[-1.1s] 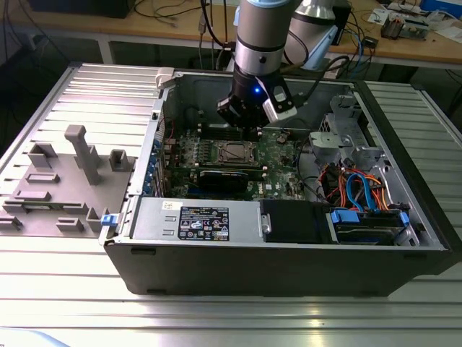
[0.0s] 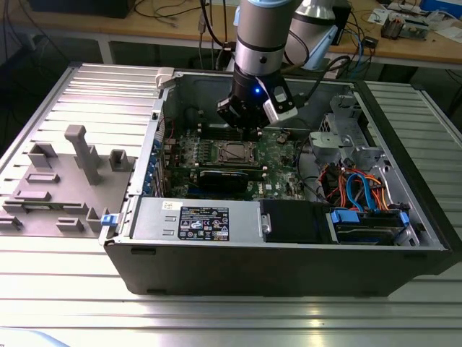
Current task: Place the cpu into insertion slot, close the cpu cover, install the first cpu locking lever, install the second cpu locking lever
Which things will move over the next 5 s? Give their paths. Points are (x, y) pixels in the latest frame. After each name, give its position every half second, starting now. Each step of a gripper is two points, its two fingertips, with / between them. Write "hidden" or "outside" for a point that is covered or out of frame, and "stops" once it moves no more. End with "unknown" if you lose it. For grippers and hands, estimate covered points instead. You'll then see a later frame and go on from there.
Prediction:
gripper: (235, 138)/(234, 138) (235, 138)/(234, 138) (235, 138)/(234, 138) (235, 143)/(235, 143) (235, 145)/(234, 145) (232, 149)/(231, 149) (225, 153)/(225, 153) (215, 155)/(215, 155) stops

